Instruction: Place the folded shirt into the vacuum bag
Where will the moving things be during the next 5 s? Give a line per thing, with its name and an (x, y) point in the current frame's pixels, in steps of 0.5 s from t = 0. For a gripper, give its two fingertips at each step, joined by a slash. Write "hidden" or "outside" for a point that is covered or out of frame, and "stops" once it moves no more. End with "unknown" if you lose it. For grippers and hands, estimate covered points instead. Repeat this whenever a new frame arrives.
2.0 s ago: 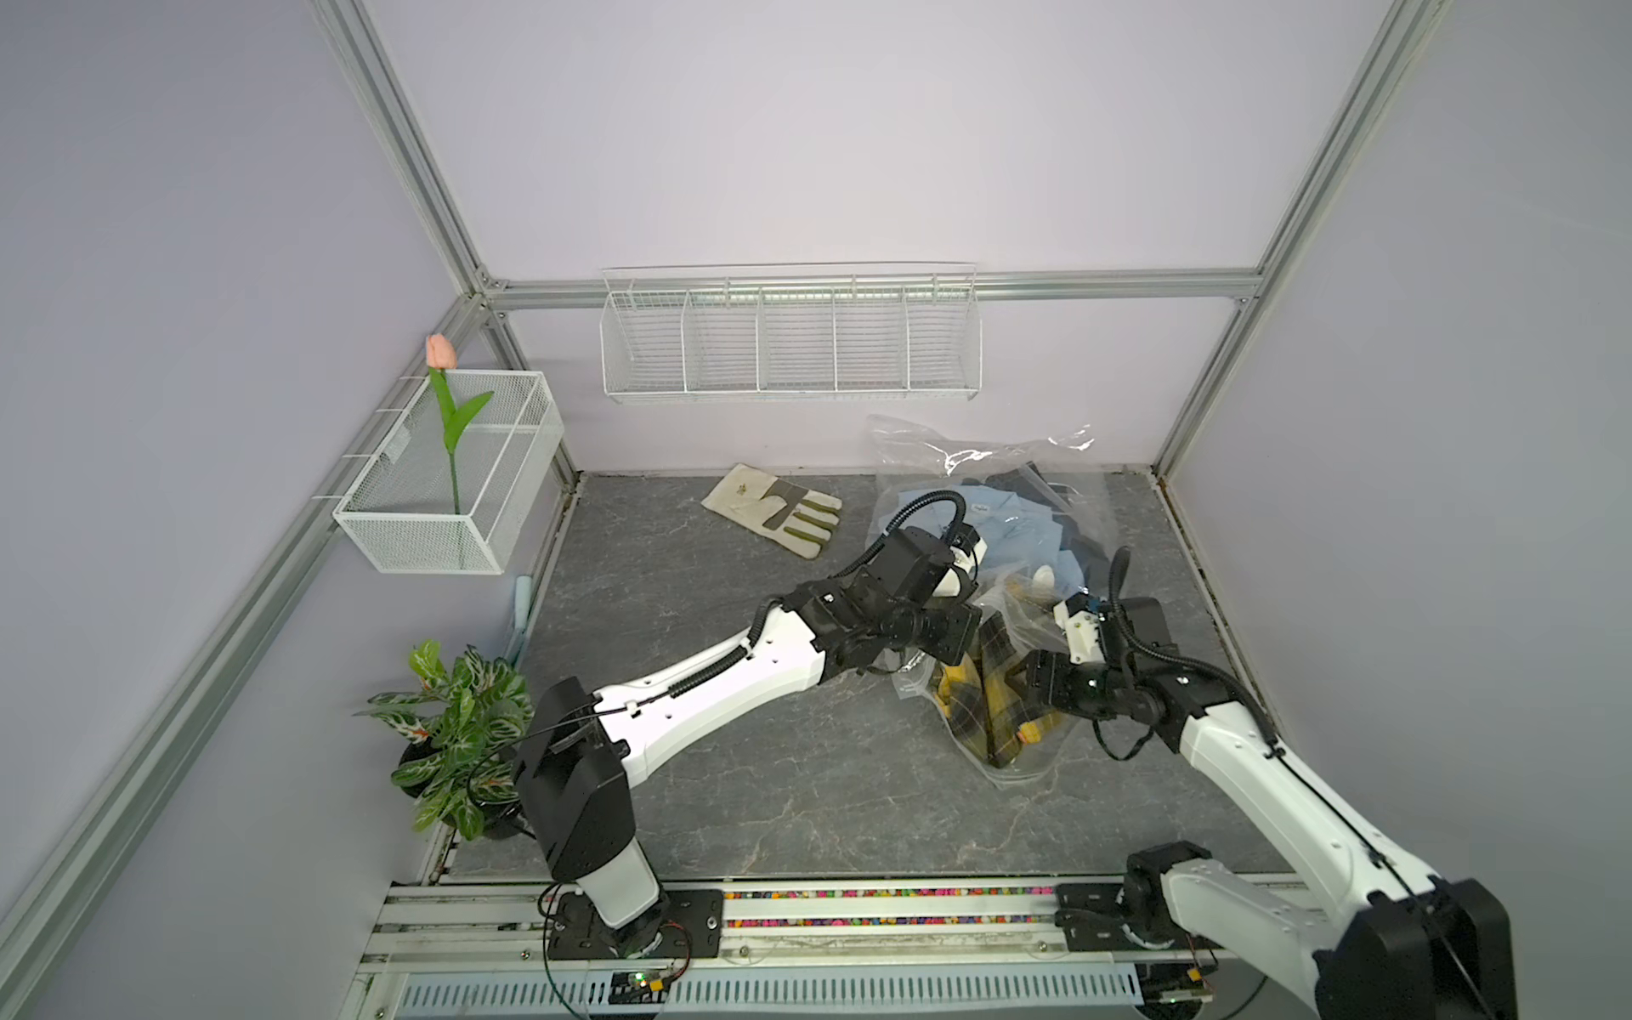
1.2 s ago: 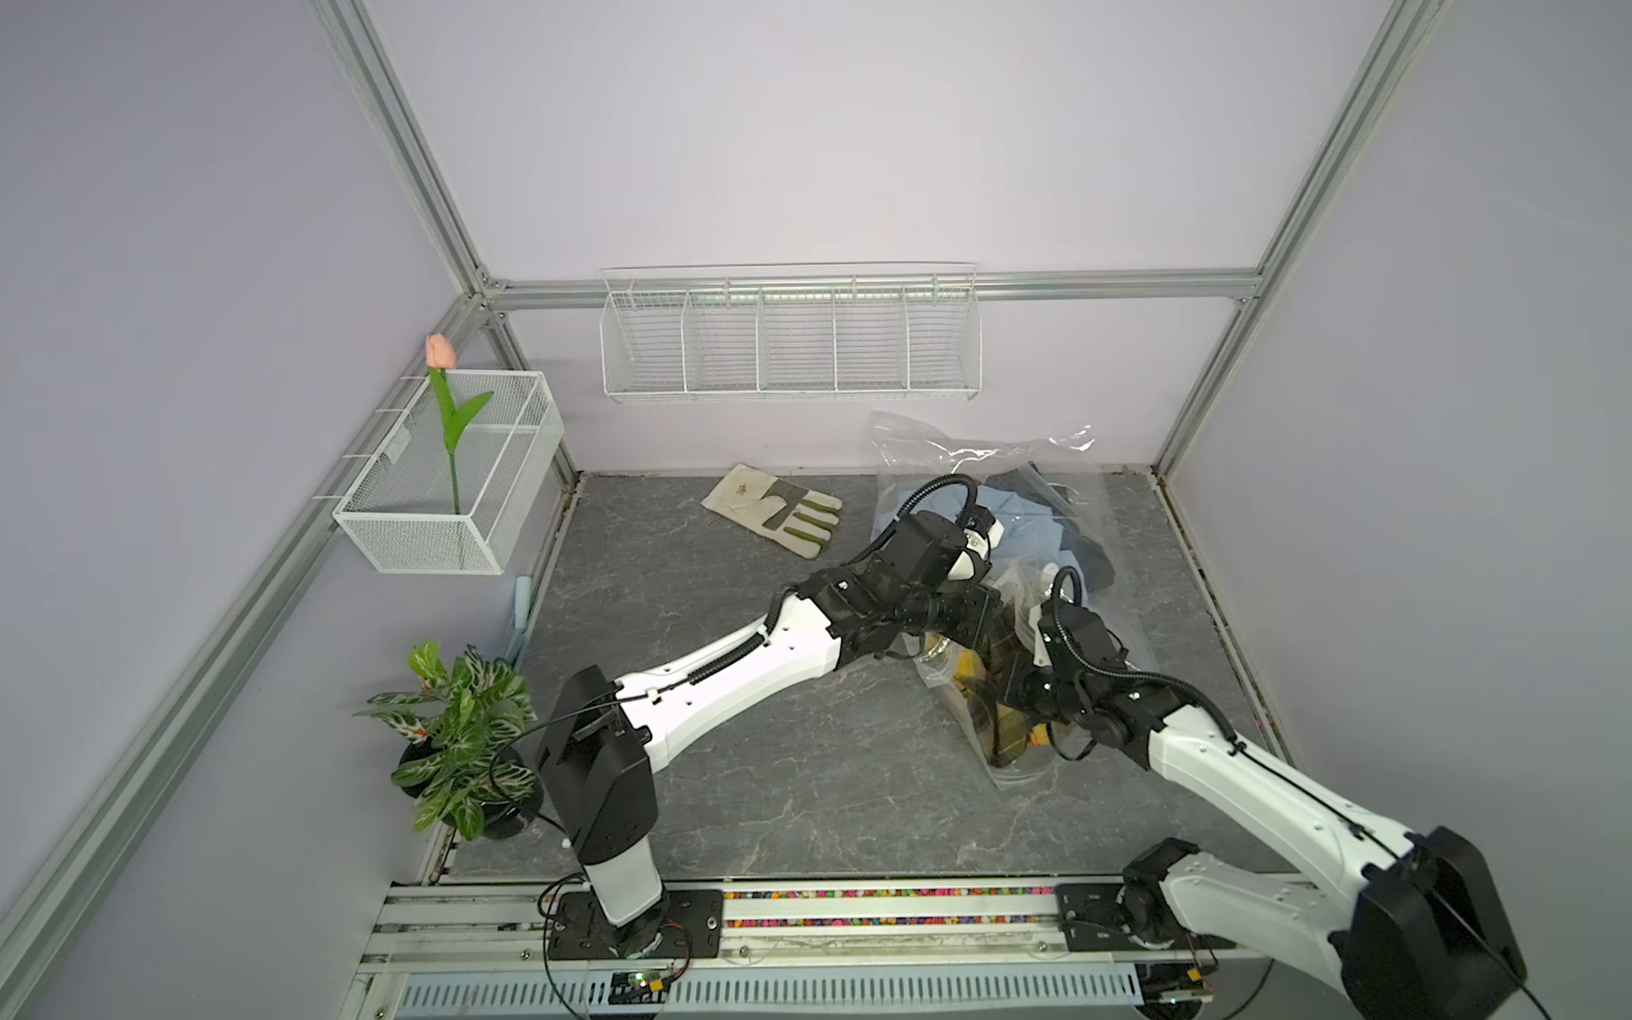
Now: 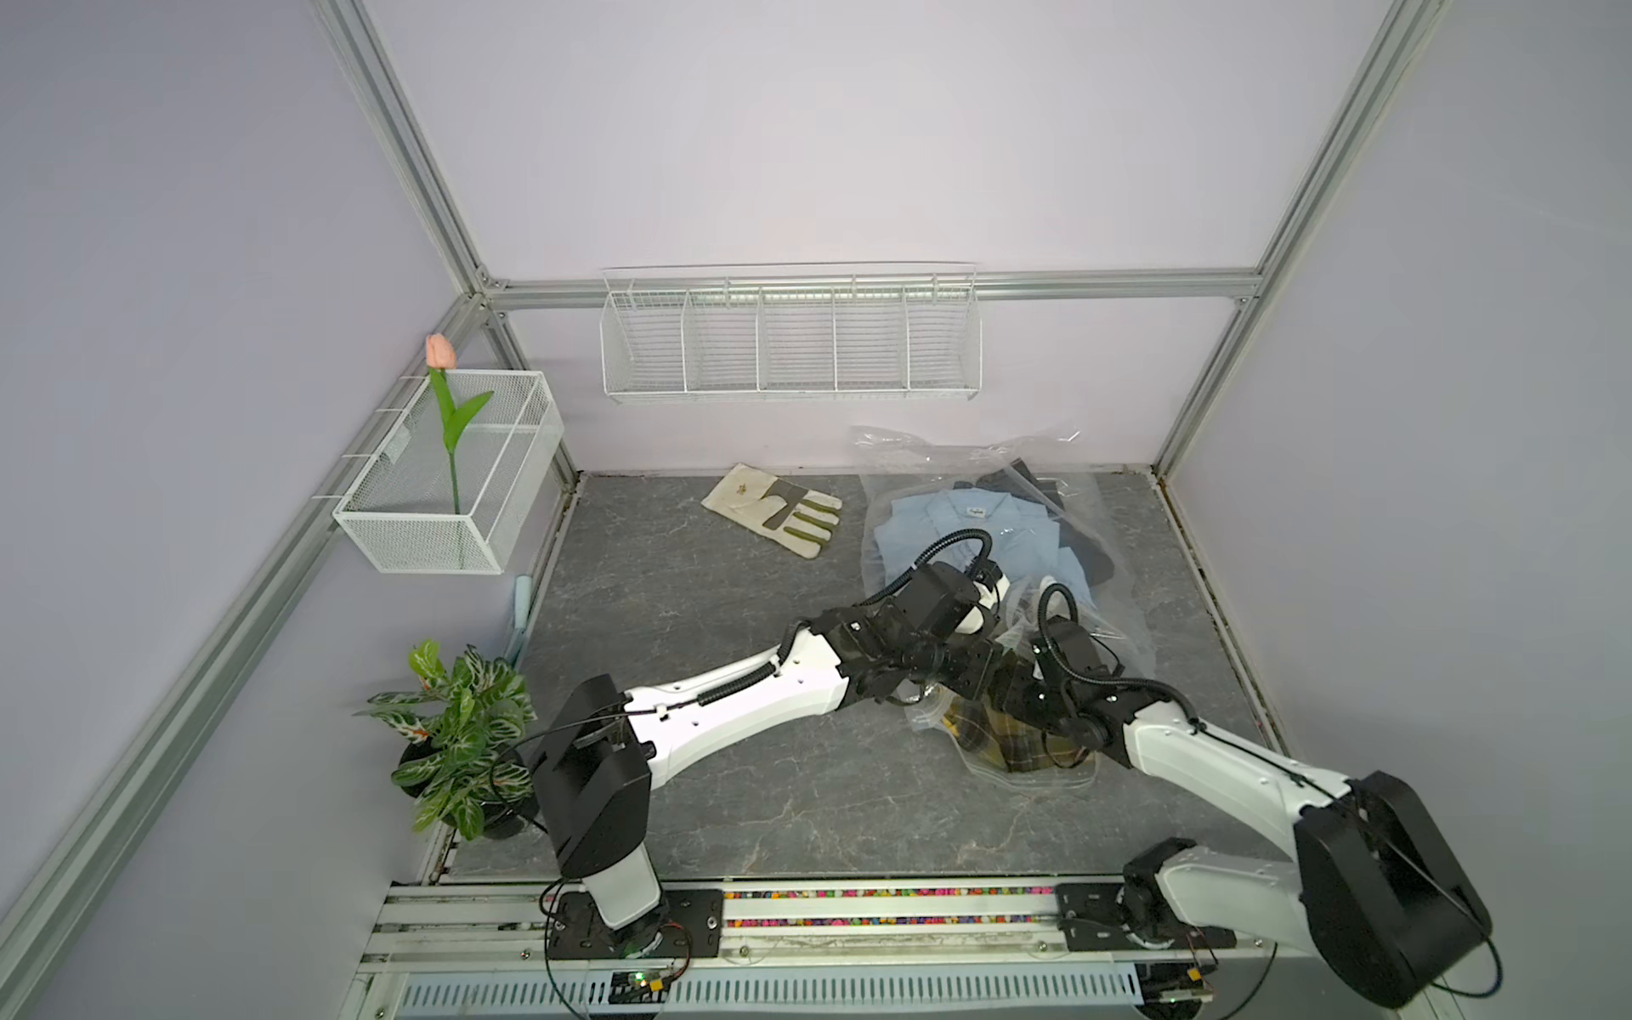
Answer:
clear vacuum bag: (997, 604) (997, 607) (1000, 612) (1002, 617) (997, 617) (997, 617) (997, 617) (998, 616) (988, 611) (959, 603) (954, 602)
yellow plaid shirt: (1017, 694) (1015, 691) (1023, 694) (1012, 691) (1002, 683) (1002, 683) (1002, 683) (999, 683) (986, 680) (959, 670) (954, 668)
light blue shirt: (979, 551) (979, 551) (979, 553) (979, 553) (979, 553) (979, 553) (979, 553) (979, 553) (968, 550) (941, 540) (936, 538)
dark grey garment: (1040, 523) (1040, 523) (1040, 523) (1040, 523) (1040, 523) (1040, 523) (1040, 523) (1040, 523) (1030, 520) (1005, 512) (1000, 510)
robot's left gripper: (998, 661)/(999, 661) (991, 674)/(992, 675) (969, 740)/(975, 744) (911, 699)/(942, 713) (875, 739)/(912, 738) (872, 721)/(908, 721) (840, 723)/(881, 723) (870, 752)/(894, 747) (864, 686)/(865, 686) (834, 700)/(835, 700) (833, 693)/(833, 693)
robot's right gripper: (990, 687)/(1021, 701) (1018, 696)/(1051, 711) (1099, 666)/(1143, 693) (1151, 695)/(1190, 740) (1157, 715)/(1184, 768) (1119, 690)/(1151, 731) (1098, 693)/(1135, 730) (1079, 686)/(1114, 721) (1031, 677)/(1064, 707) (1062, 655)/(1102, 688) (1111, 728)/(1150, 779)

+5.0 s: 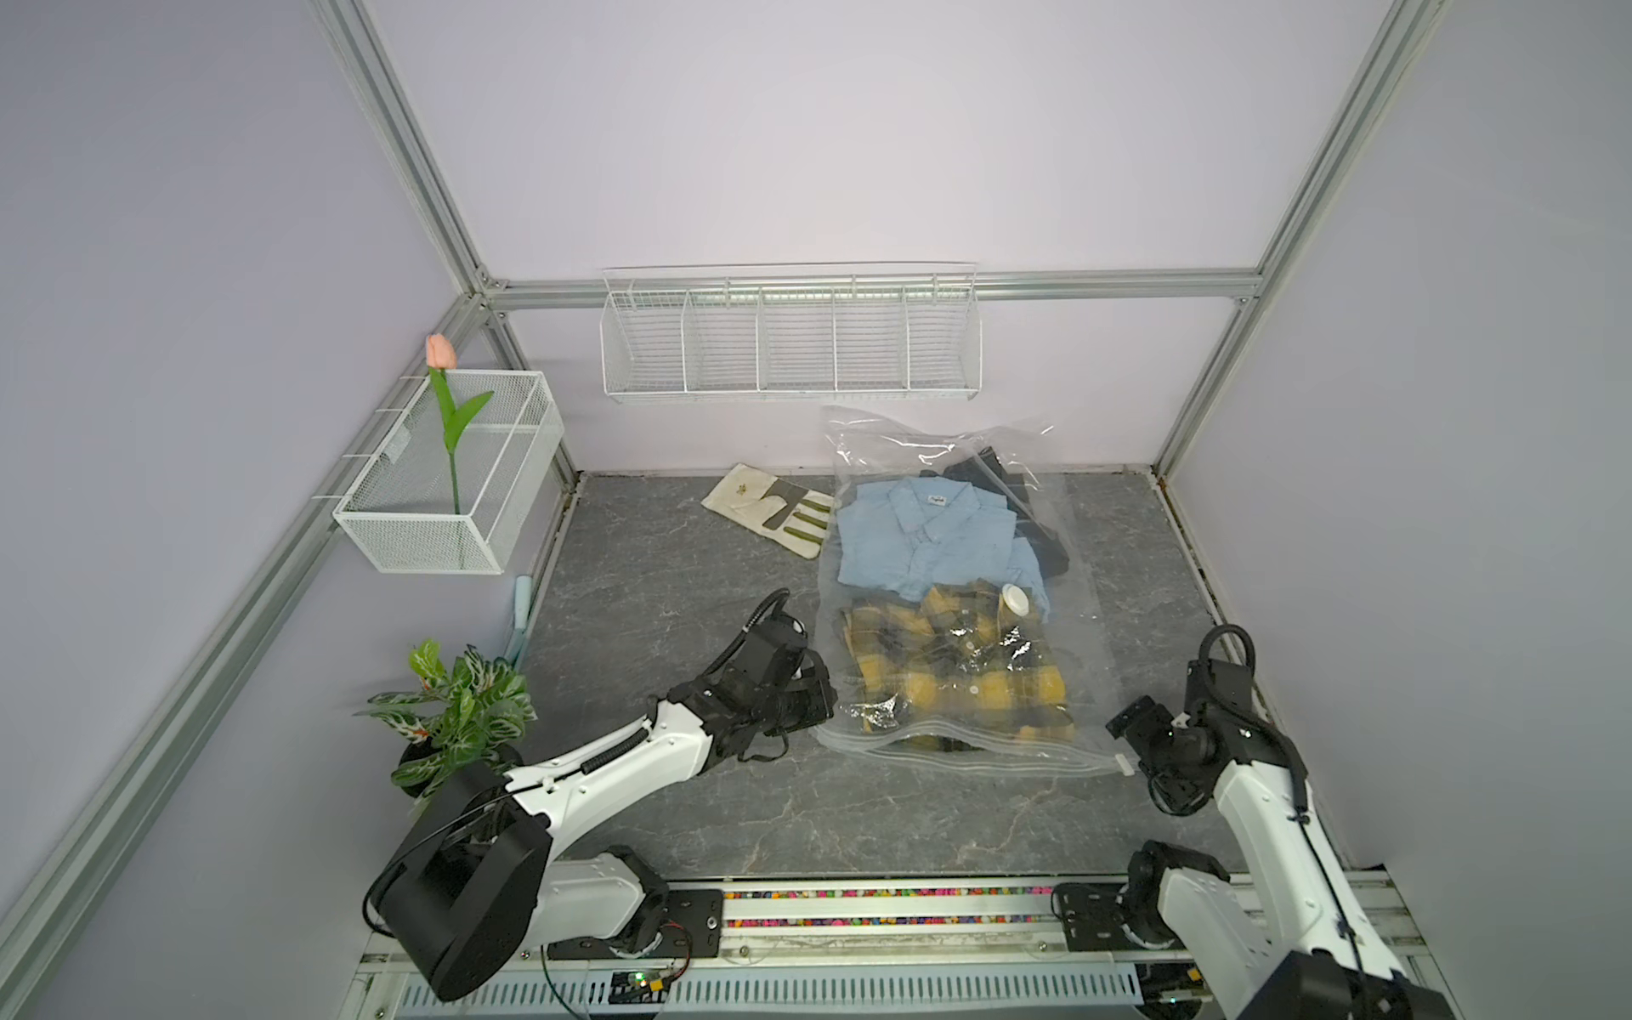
clear vacuum bag: (954, 602) (954, 602) (951, 597) (972, 510) (982, 488) (971, 545) (945, 626) (940, 668) (927, 667) (911, 630) (913, 627)
yellow plaid shirt: (954, 668) (954, 668) (949, 663) (971, 539) (977, 507) (965, 569) (948, 639) (949, 674) (939, 666) (922, 623) (919, 620)
light blue shirt: (936, 538) (936, 538) (934, 538) (935, 516) (935, 529) (930, 555) (923, 552) (921, 551) (914, 543) (896, 510) (895, 507)
dark grey garment: (1000, 510) (1000, 510) (997, 510) hidden hidden hidden (995, 533) (995, 533) (988, 527) (966, 497) (964, 495)
robot's left gripper: (833, 696)/(833, 695) (833, 691)/(834, 691) (835, 679)/(835, 679) (841, 549)/(842, 549) (833, 368)/(833, 367) (827, 549)/(829, 547) (774, 596)/(796, 584) (894, 640)/(919, 640) (891, 691)/(906, 691) (867, 616)/(884, 616) (911, 642)/(941, 653)
robot's right gripper: (1113, 726)/(1153, 776) (1094, 722)/(1114, 760) (1099, 713)/(1101, 717) (1139, 576)/(1140, 578) (1222, 327)/(1222, 330) (1134, 532)/(1134, 534) (1118, 610)/(1131, 642) (1076, 634)/(1107, 654) (1011, 707)/(1030, 724) (980, 631)/(1000, 649) (1071, 683)/(1110, 714)

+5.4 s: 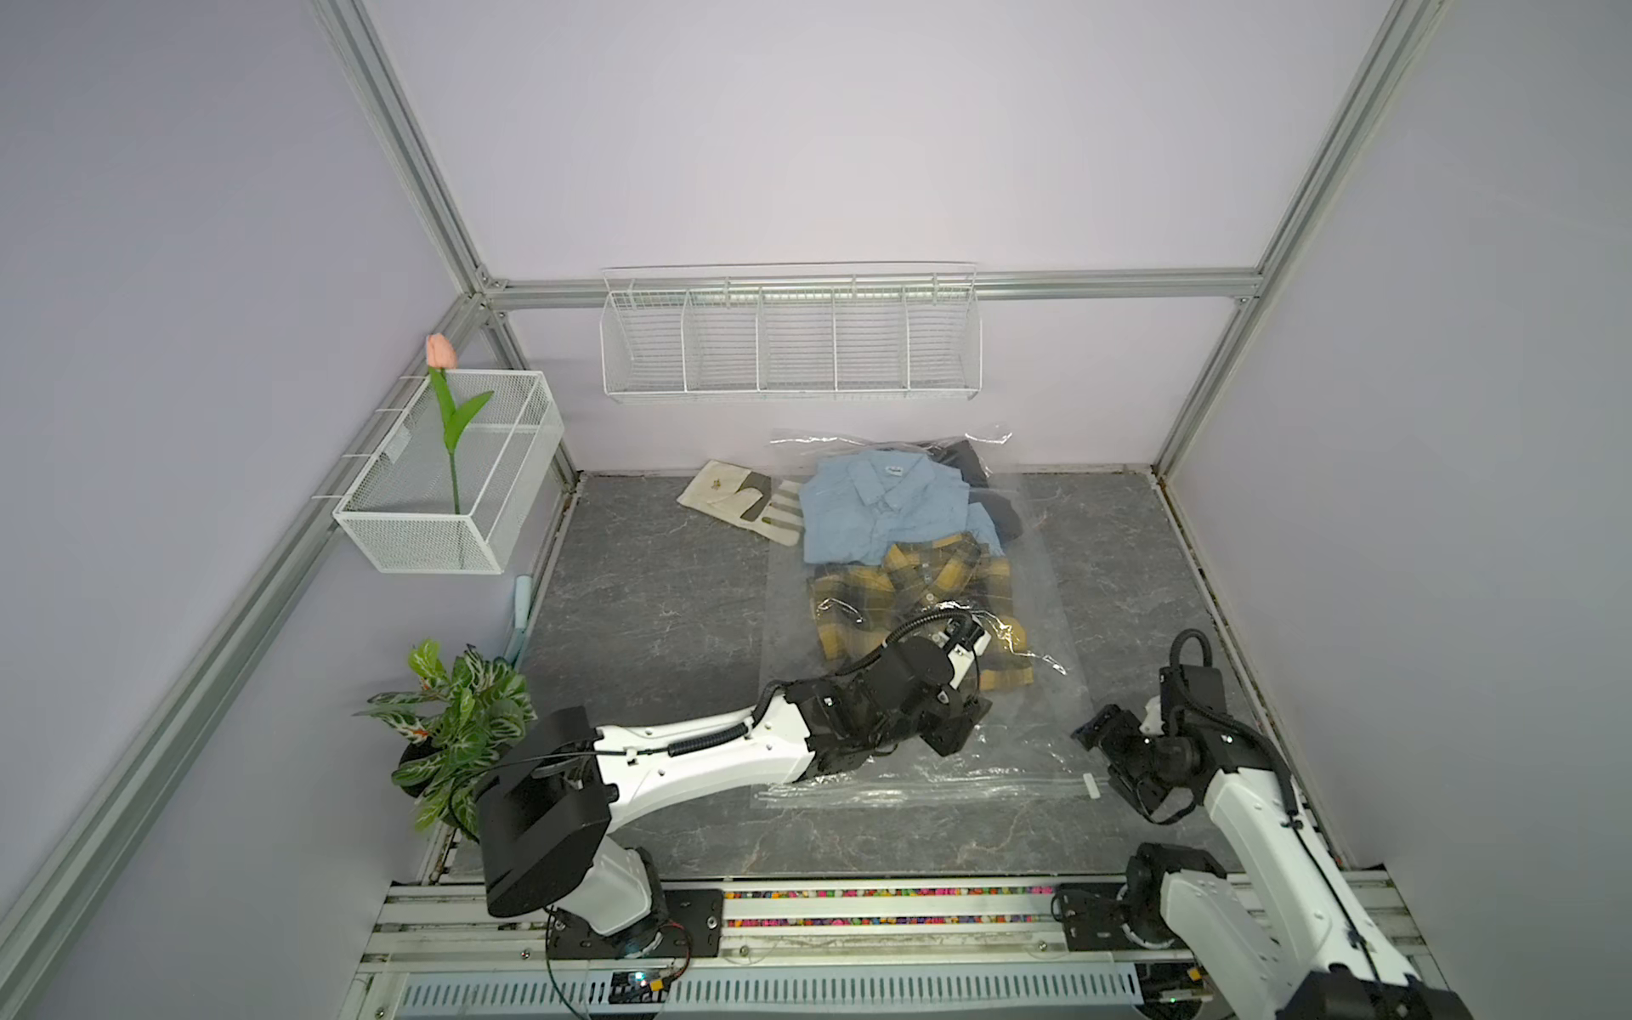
clear vacuum bag: (915, 627) (915, 627) (915, 627) (915, 627) (915, 626) (914, 623) (906, 613) (900, 602) (896, 602) (888, 600) (880, 599)
robot's left gripper: (954, 679)/(987, 705) (965, 690)/(997, 720) (980, 708)/(1013, 744) (1015, 722)/(1040, 763) (1003, 709)/(1028, 748) (1000, 716)/(1018, 752) (980, 669)/(981, 670) (963, 662)/(964, 663) (972, 676)/(972, 676) (960, 680)/(960, 680) (941, 678)/(941, 679)
robot's right gripper: (1075, 736)/(1110, 779) (1088, 739)/(1120, 783) (1076, 729)/(1082, 741) (1077, 696)/(1079, 702) (1072, 682)/(1074, 688) (1070, 665)/(1072, 672) (1070, 617)/(1082, 641) (1052, 621)/(1086, 611) (1039, 638)/(1074, 618) (1030, 632)/(1061, 609) (1012, 637)/(1033, 605)

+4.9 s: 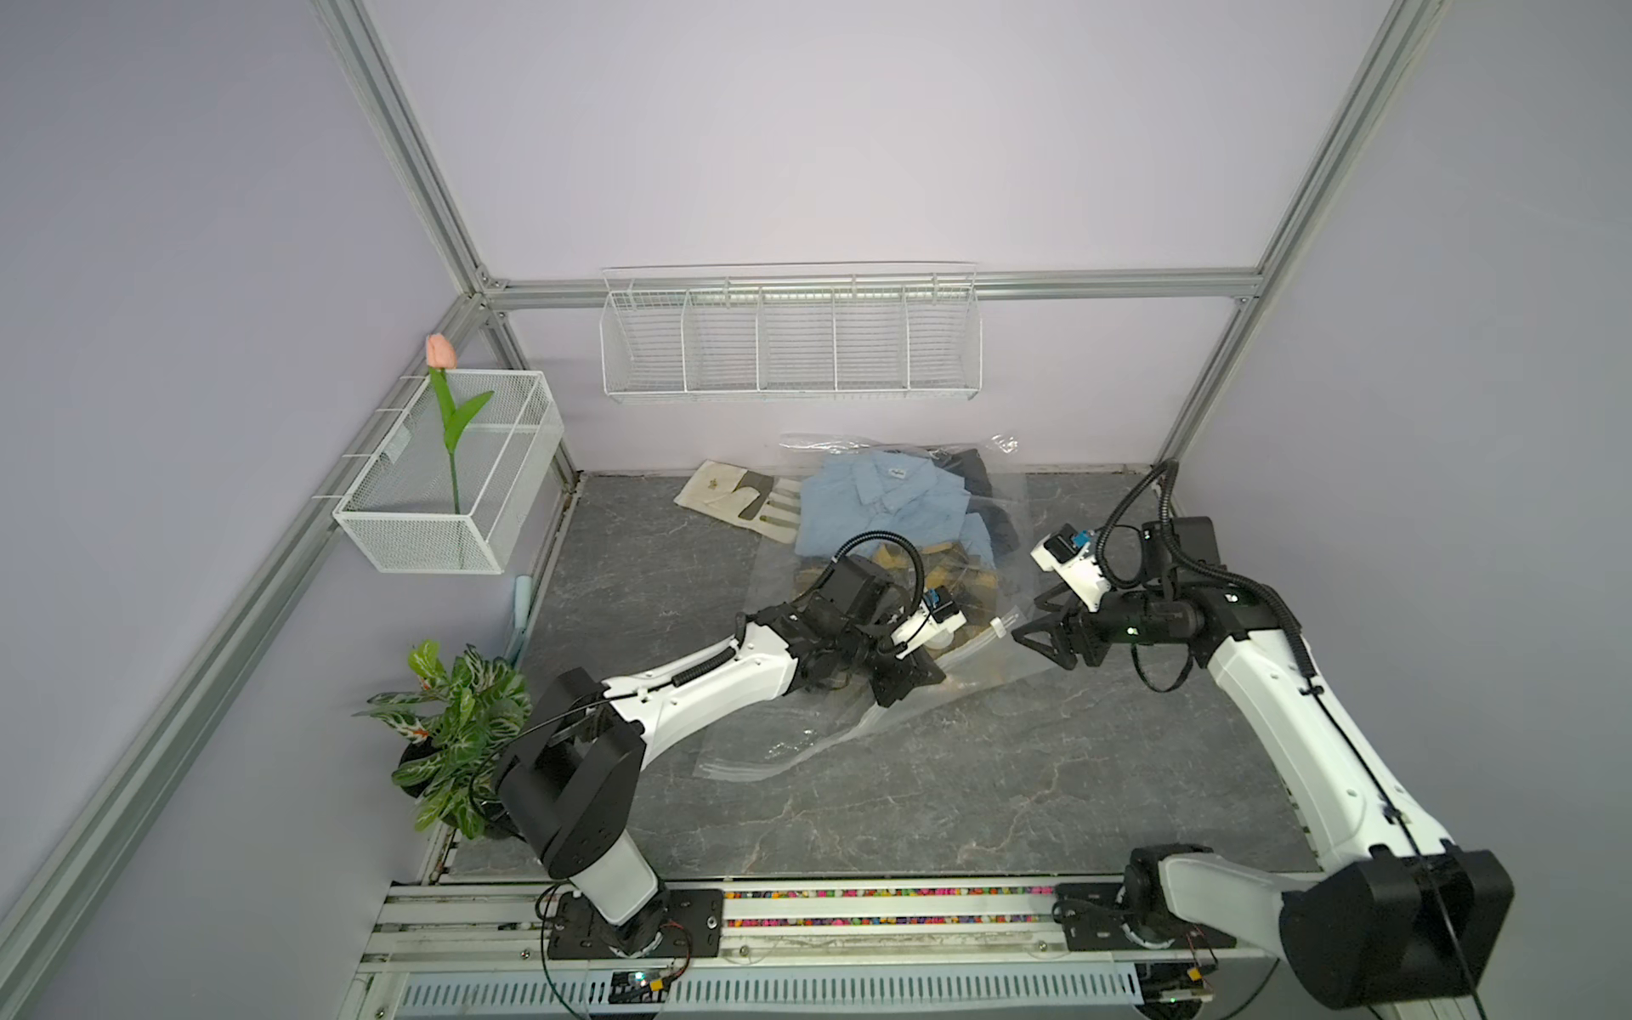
robot's left gripper: (942, 678)/(942, 678) (939, 679)/(939, 680) (934, 673)/(934, 674) (928, 662)/(934, 673) (979, 628)/(990, 654) (998, 635)/(1003, 649) (999, 641)/(1000, 646) (994, 638)/(996, 642) (968, 650)/(970, 654) stops
robot's right gripper: (1014, 636)/(1035, 606) (998, 640)/(1013, 611) (996, 642)/(1002, 623) (1001, 635)/(1002, 634) (1000, 641)/(1001, 639) (1000, 639)/(1001, 637) (1002, 636)/(1003, 634) (1004, 633)/(1004, 631) (1013, 632)/(1014, 631) (1004, 647)/(1009, 637) (998, 638)/(1000, 635)

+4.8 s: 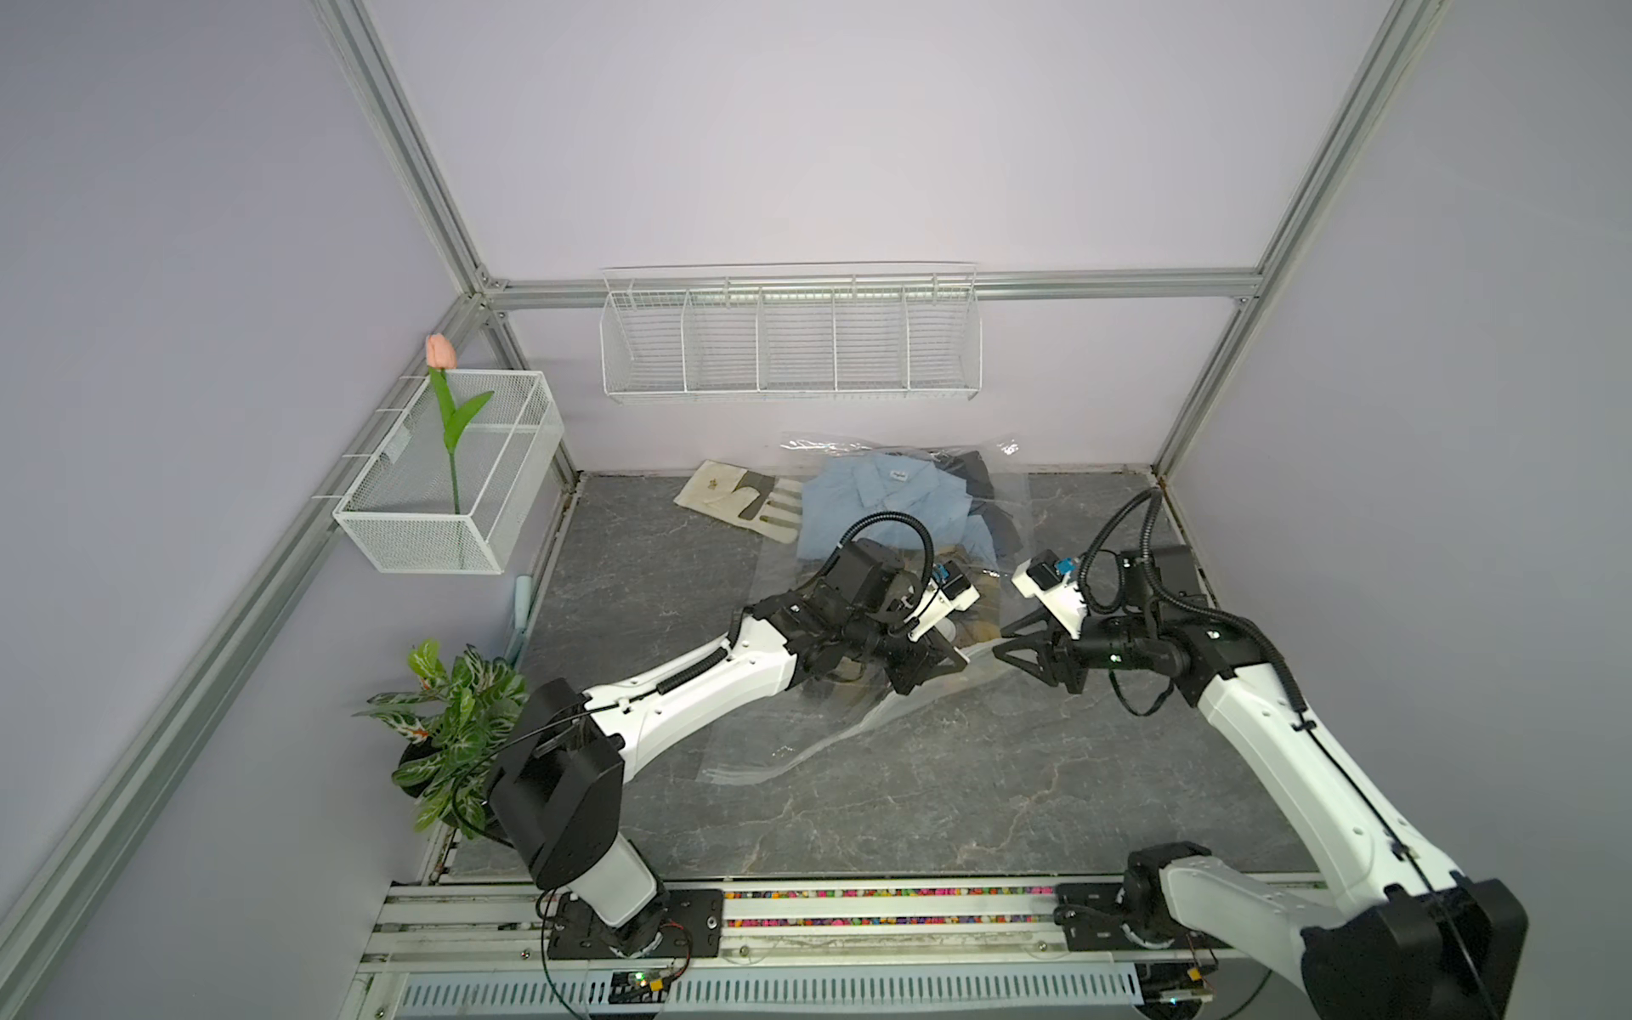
clear vacuum bag: (882, 602) (887, 599) (898, 598) (906, 596) (910, 594) stops
yellow plaid shirt: (905, 617) (908, 617) (916, 617) (923, 616) (928, 615) stops
robot's left gripper: (960, 660)/(963, 664) (956, 644)/(959, 648) (925, 670)/(928, 674) (922, 673)/(924, 677) (914, 652)/(934, 671) (940, 629)/(960, 643) (931, 626)/(952, 640) (935, 638)/(947, 646) (937, 644)/(941, 647) (927, 660)/(931, 664) (908, 677)/(911, 680)
robot's right gripper: (994, 653)/(1002, 636) (1018, 627)/(1019, 626) (1036, 614)/(1037, 613) (1041, 602)/(1042, 601) (1046, 586)/(1047, 586) (1046, 582)/(1047, 581) (1046, 582)/(1047, 581) (1046, 582)/(1047, 581) (1053, 589)/(1054, 589) (1062, 597)/(1063, 597) (1085, 592)/(1086, 592)

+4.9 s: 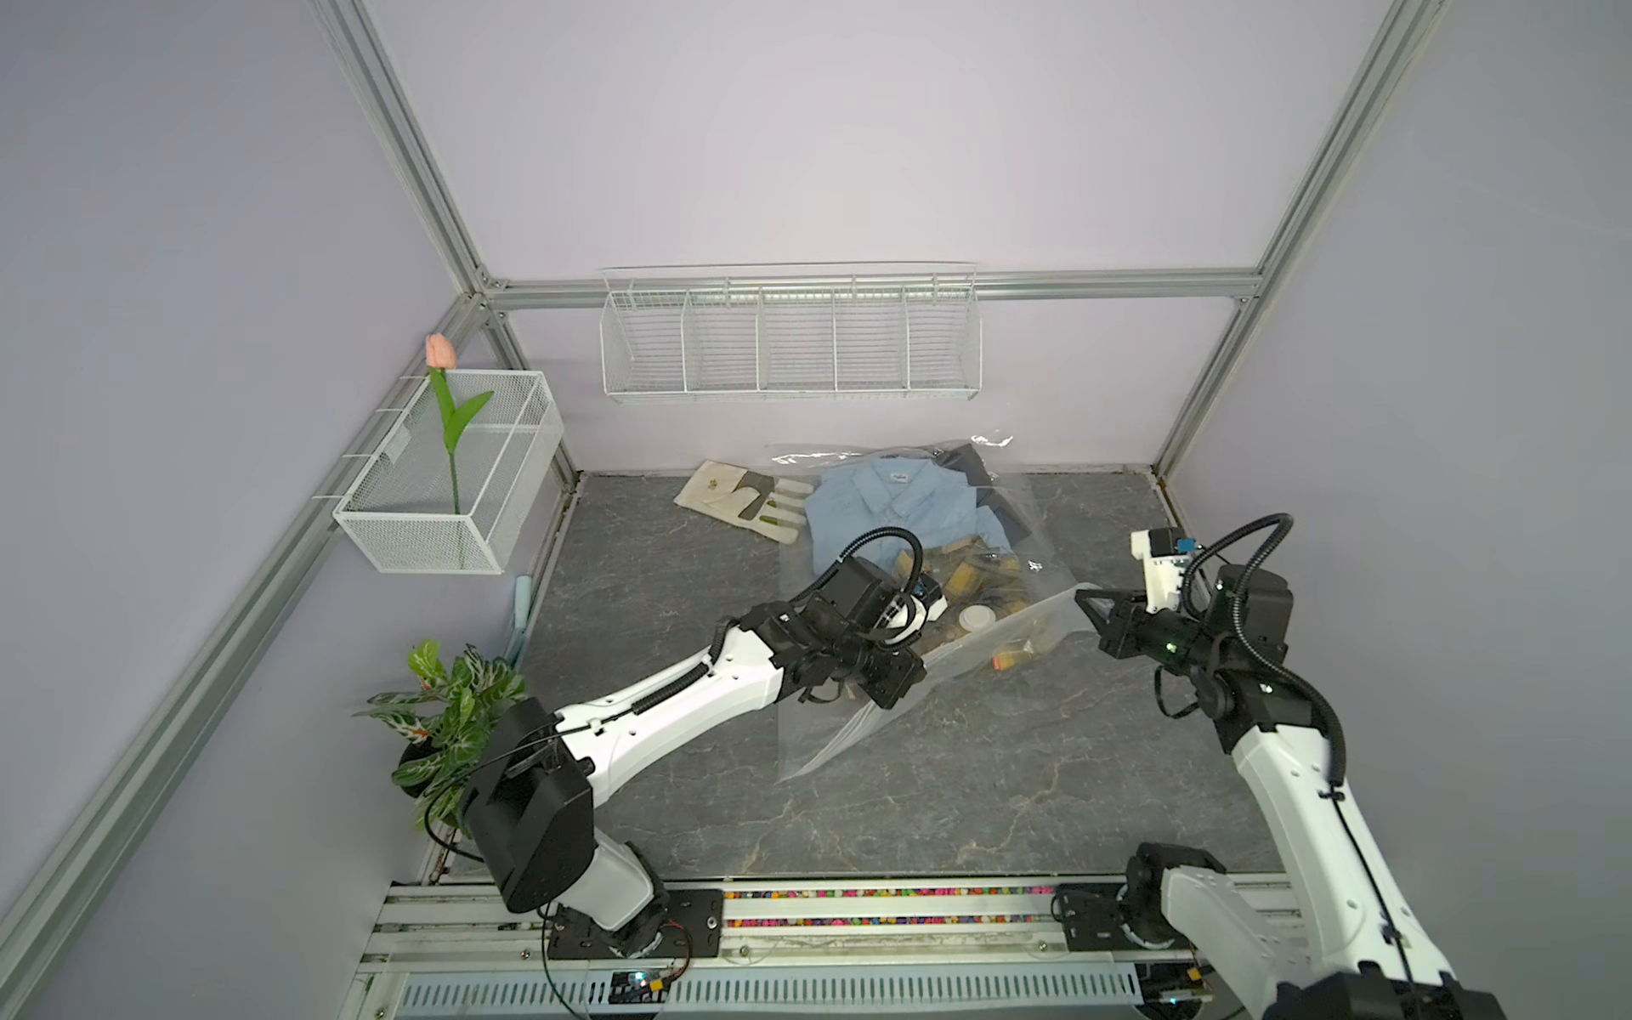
clear vacuum bag: (921, 594) (931, 589) (938, 578) (949, 561) (949, 561) (949, 565) (949, 564) (945, 580) (936, 630) stops
robot's left gripper: (914, 673)/(917, 677) (880, 689)/(884, 692) (848, 683)/(851, 686) (860, 639)/(864, 643) (860, 642)/(863, 646) (860, 657)/(864, 660) (848, 664)/(851, 667) (820, 685)/(826, 691) (841, 663)/(863, 679) (789, 629)/(818, 641) (626, 614)/(663, 606)
robot's right gripper: (1080, 593)/(1082, 593) (1104, 589)/(1106, 589) (1101, 564)/(1125, 562) (995, 609)/(1016, 571) (952, 627)/(958, 608) (978, 640)/(979, 638) (1000, 625)/(1001, 623) (1003, 622)/(1023, 603) (996, 657)/(1021, 656) (973, 630)/(1012, 627) (1070, 606)/(1129, 613)

